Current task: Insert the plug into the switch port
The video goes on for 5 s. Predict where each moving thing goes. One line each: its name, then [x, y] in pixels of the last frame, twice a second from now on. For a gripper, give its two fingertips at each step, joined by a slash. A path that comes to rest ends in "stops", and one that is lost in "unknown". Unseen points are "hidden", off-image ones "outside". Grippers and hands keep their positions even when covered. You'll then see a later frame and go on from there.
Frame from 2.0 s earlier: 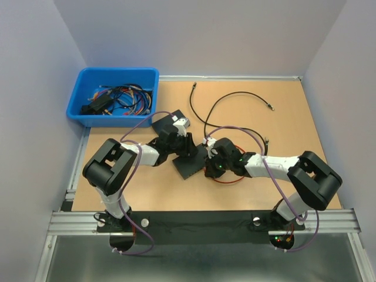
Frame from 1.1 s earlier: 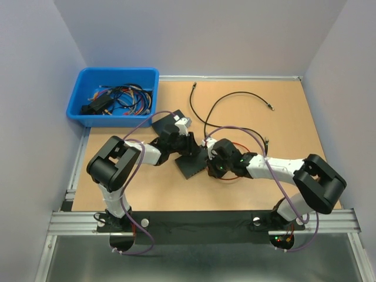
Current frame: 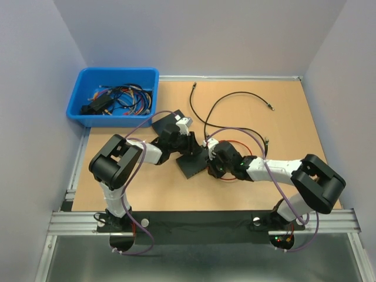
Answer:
black network switch: [195, 160] [194, 159] [195, 159] [200, 166] [205, 179] stops
red patch cable: [236, 160] [234, 159] [235, 158] [240, 164] [246, 176] [248, 178] stops
robot's left gripper: [197, 151]/[202, 152] [196, 149]/[201, 150] [195, 149]/[201, 150] [198, 153]/[203, 153] [202, 169]/[207, 169] [188, 165]/[194, 165] [176, 162]/[183, 161] [173, 164]/[179, 163] [173, 165]/[179, 164] stops
robot's right gripper: [208, 170]/[209, 169] [206, 168]/[207, 167] [202, 167]/[208, 162] [205, 169]/[216, 162] [204, 154]/[217, 149] [204, 147]/[220, 144] [206, 136]/[216, 135] [210, 138]/[216, 137] [210, 136]/[220, 135] [215, 133]/[222, 132] [215, 132]/[222, 131]

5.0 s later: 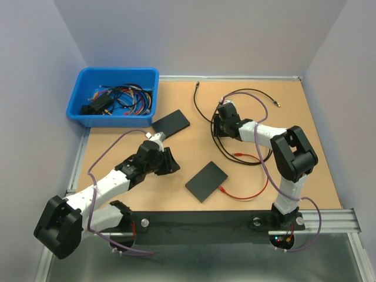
black patch cable: [233, 130] [234, 130] [234, 130] [233, 131] [225, 139] [220, 142] [220, 142] [220, 142] [219, 142] [218, 142] [217, 140]
robot's left gripper: [173, 168]/[179, 167] [173, 169]/[180, 168] [174, 168]/[180, 167] [175, 145]/[180, 144] [182, 139]/[184, 141] [184, 139]/[185, 141] [190, 140]/[192, 141] [194, 137]/[196, 138] [198, 136]/[198, 136] [194, 133]/[194, 133] [190, 123]/[191, 123]
robot's right gripper: [215, 132]/[222, 132] [216, 134]/[221, 134] [216, 131]/[216, 131] [216, 119]/[216, 119] [203, 141]/[203, 141] [201, 144]/[201, 144] [201, 145]/[201, 145] [201, 145]/[201, 145] [201, 145]/[201, 145] [199, 137]/[202, 131] [206, 126]/[212, 120]

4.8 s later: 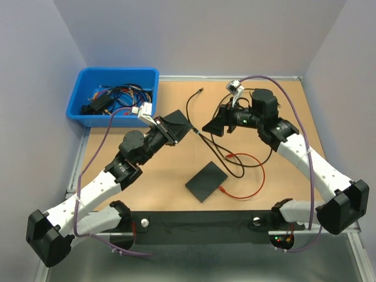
red patch cable: [246, 177] [246, 177] [246, 177] [246, 177] [246, 177] [246, 177] [246, 177] [246, 177] [246, 177] [249, 183] [250, 188]
black patch cable: [217, 139] [216, 142] [216, 143] [216, 142] [216, 142] [216, 142] [216, 142] [215, 143] [216, 147] [230, 159] [240, 166]
robot's left gripper: [191, 124]/[191, 124] [193, 129]/[193, 129] [194, 130]/[194, 130] [194, 129]/[194, 129] [194, 129]/[195, 128] [194, 128]/[194, 128] [194, 129]/[194, 129] [194, 130]/[194, 130] [192, 136]/[196, 135] [179, 148]/[187, 145] [178, 176]/[185, 172]
robot's right gripper: [202, 128]/[210, 122] [201, 129]/[207, 124] [196, 135]/[201, 131] [195, 139]/[199, 136] [195, 139]/[199, 136] [195, 139]/[199, 135] [195, 138]/[199, 135] [196, 137]/[198, 136] [200, 145]/[201, 144] [221, 162]/[221, 162] [232, 173]/[233, 173]

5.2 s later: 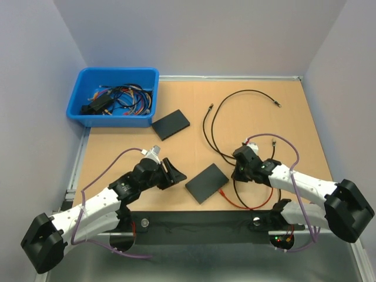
black network switch: [207, 183] [202, 183] [179, 180] [163, 177] [163, 177] [162, 177] [161, 176] [163, 173] [166, 173] [167, 176] [167, 179]
red patch cable: [250, 190] [245, 189] [224, 187] [210, 184] [211, 185] [210, 185] [209, 184] [209, 172] [210, 166] [211, 173] [212, 180]
black patch cable: [243, 169] [241, 169] [228, 167] [217, 155] [220, 153] [222, 167] [218, 168] [217, 156] [218, 146] [221, 153] [222, 160]
robot's left gripper: [178, 180]/[186, 176] [181, 183]/[188, 179] [179, 178]/[185, 174] [168, 174]/[176, 169] [150, 163]/[158, 156] [148, 162]/[156, 155] [152, 165]/[159, 159] stops
robot's right gripper: [234, 177]/[234, 177] [228, 178]/[228, 178] [196, 173]/[197, 173] [191, 152]/[192, 152] [188, 159]/[188, 159] [192, 187]/[192, 187] [181, 185]/[182, 184] [184, 160]/[185, 160] [188, 155]/[189, 154] [191, 182]/[191, 182] [192, 194]/[192, 193]

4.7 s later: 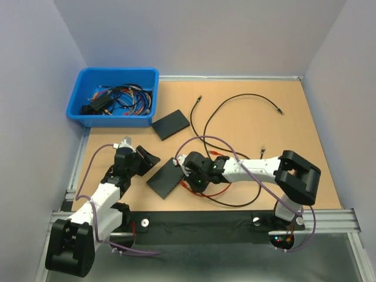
red patch cable: [212, 178] [212, 182] [212, 187] [213, 191] [213, 191] [214, 190] [214, 189] [214, 190] [213, 191] [216, 188] [220, 185]
black patch cable: [223, 160] [221, 160] [217, 161] [214, 163] [214, 163] [215, 162] [216, 162] [215, 163] [214, 163] [214, 161] [215, 156]
robot's left gripper: [153, 164]/[159, 159] [153, 168]/[159, 162] [153, 168]/[159, 163] [155, 169]/[160, 164] stops
robot's right gripper: [193, 191]/[194, 191] [191, 192]/[191, 191] [178, 199]/[179, 199] [176, 199]/[176, 198] [176, 197]/[176, 196] [181, 193]/[182, 193] [179, 196]/[180, 196] [178, 199]/[178, 199] [176, 201]/[177, 200] [179, 193]/[180, 192] [182, 189]/[183, 189]

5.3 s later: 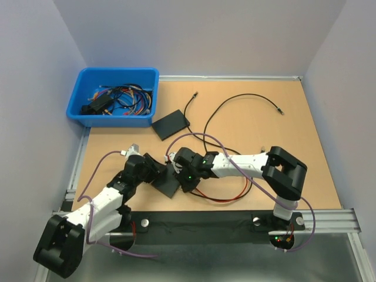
black network switch: [169, 178] [170, 178] [170, 177] [170, 176] [170, 175] [169, 172] [167, 170] [164, 166] [161, 161] [163, 159] [173, 158]
red patch cable: [222, 185] [223, 186] [223, 187] [224, 186] [223, 186] [222, 185] [220, 183] [219, 177] [216, 178] [215, 173] [219, 167]
black patch cable: [216, 156] [216, 156] [216, 157] [216, 156] [216, 156] [215, 155] [214, 154] [213, 150] [211, 152] [211, 147] [212, 142]
robot's left gripper: [160, 171]/[165, 167] [161, 172]/[167, 167] [162, 169]/[168, 165] [163, 168]/[168, 164] [164, 167]/[169, 163] [163, 164]/[169, 161] [161, 161]/[166, 158] [159, 158]/[164, 155] [161, 153]/[166, 150] [162, 152]/[166, 148] [171, 160]/[176, 157]
robot's right gripper: [184, 189]/[185, 189] [185, 190]/[185, 189] [184, 188]/[185, 187] [184, 186]/[185, 186] [183, 186]/[183, 185] [182, 183]/[183, 182] [179, 180]/[179, 180] [177, 176]/[178, 176] [173, 173]/[173, 172] [171, 170]/[177, 165] [172, 166]/[184, 156]

